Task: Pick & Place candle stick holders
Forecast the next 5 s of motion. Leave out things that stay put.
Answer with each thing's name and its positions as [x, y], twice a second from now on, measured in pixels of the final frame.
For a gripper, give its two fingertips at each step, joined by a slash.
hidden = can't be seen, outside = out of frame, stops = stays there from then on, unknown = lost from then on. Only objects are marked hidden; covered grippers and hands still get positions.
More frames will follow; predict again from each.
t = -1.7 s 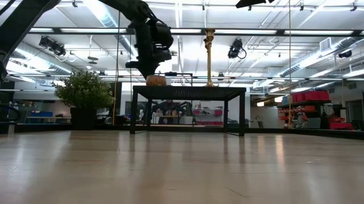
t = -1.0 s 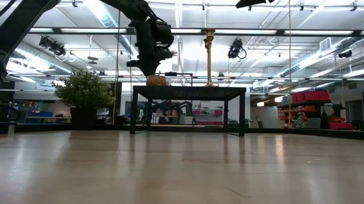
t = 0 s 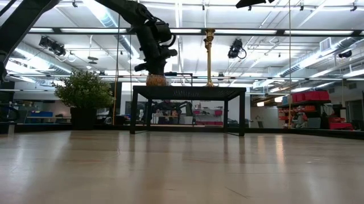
robot's left gripper: [162, 83]/[162, 83] [165, 82]/[165, 82] [164, 82]/[164, 82] [164, 83]/[164, 83] [162, 85]/[162, 85] [160, 85]/[160, 85] [165, 77]/[165, 77] [168, 62]/[168, 62] [170, 51]/[171, 50] [163, 33]/[164, 32] [165, 28]/[165, 27]
robot's right gripper: outside/[236, 8] outside/[238, 8] outside/[238, 8] outside/[238, 8] outside/[238, 8] outside/[238, 8] outside/[238, 8] outside/[238, 8] [230, 1]/[239, 11] [231, 0]/[238, 12] outside/[234, 5]

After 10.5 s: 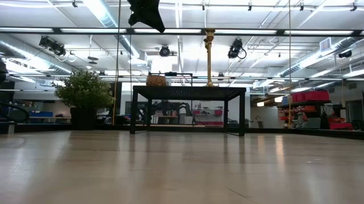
gold candlestick holder: hidden hidden hidden hidden hidden hidden hidden hidden hidden [357, 115] [333, 62]

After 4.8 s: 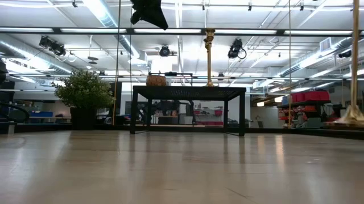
gold candlestick holder: [354, 69] [301, 51] [265, 40] [251, 37] [245, 35] [275, 91] [295, 127] [304, 127] [306, 127] [302, 127] [298, 127]
robot's right gripper: outside outside outside outside/[251, 3] outside/[243, 0] [236, 0]/[236, 0] outside [249, 9]/[249, 9] [262, 19]/[265, 20] [266, 28]/[269, 31] [273, 67]/[272, 69]

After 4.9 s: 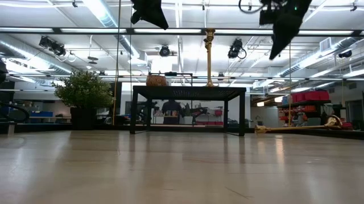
gold candlestick holder: [299, 127] [295, 127] [292, 127] [293, 127] [295, 127] [296, 127] [296, 127] [296, 127] [296, 124] [289, 110] [269, 86]
robot's right gripper: [271, 58]/[270, 60] [274, 94]/[271, 94] [270, 114]/[266, 113] [275, 129]/[271, 128] [275, 131]/[273, 130] [276, 131]/[273, 131] [275, 132]/[273, 132] [274, 132]/[274, 132] [276, 131]/[276, 131] [266, 108]/[266, 108] [251, 79]/[251, 79]

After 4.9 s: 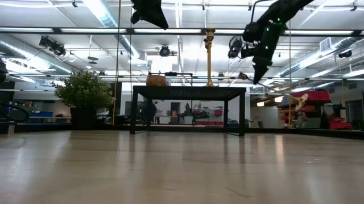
gold candlestick holder: [274, 91] [250, 67] [234, 56] [222, 50] [214, 54] [211, 57] [210, 58] [210, 58] [210, 58] [209, 57] [208, 56]
robot's right gripper: [255, 85]/[255, 85] [237, 58]/[237, 58] [220, 40]/[220, 40] [214, 38]/[215, 39] [208, 39]/[208, 39] [208, 44]/[208, 44] [208, 47]/[208, 48] [208, 48]/[208, 48] [209, 51]/[209, 51] [208, 49]/[208, 49] [206, 47]/[206, 47]

